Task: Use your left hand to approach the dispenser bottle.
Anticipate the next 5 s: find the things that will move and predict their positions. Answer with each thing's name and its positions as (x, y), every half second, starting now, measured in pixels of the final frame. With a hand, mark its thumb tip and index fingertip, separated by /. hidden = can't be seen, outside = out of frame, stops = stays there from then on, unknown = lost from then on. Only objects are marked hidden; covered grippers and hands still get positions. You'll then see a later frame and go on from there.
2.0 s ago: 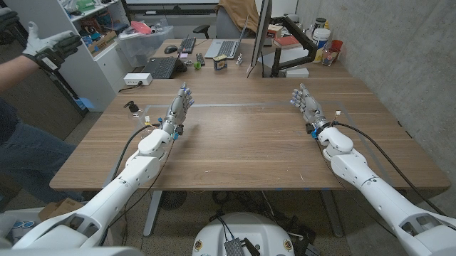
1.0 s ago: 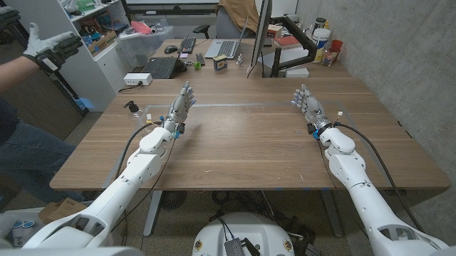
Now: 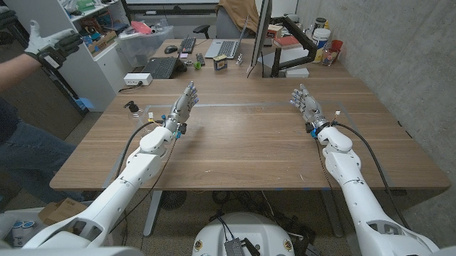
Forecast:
left robot hand: (192, 82)/(195, 87) (194, 82)/(197, 88) (194, 82)/(197, 88) (194, 82)/(197, 87) (193, 83)/(196, 87) (192, 83)/(195, 86) (191, 83)/(192, 85) (190, 83)/(190, 82) (186, 83)/(186, 81) (183, 83)/(182, 80) (180, 85)/(178, 81)

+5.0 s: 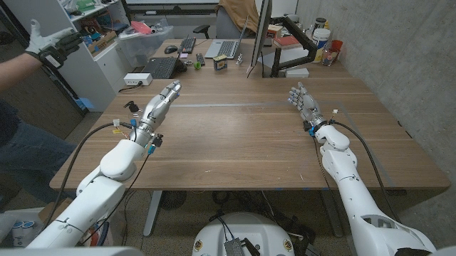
left robot hand: (180, 85)/(178, 81) (175, 87)/(172, 82) (172, 89)/(165, 82) (170, 90)/(160, 81) (167, 91)/(156, 79) (164, 91)/(151, 77) (160, 91)/(146, 76) (157, 92)/(143, 75) (154, 92)/(141, 75) (150, 94)/(138, 75) (146, 95)/(135, 75)

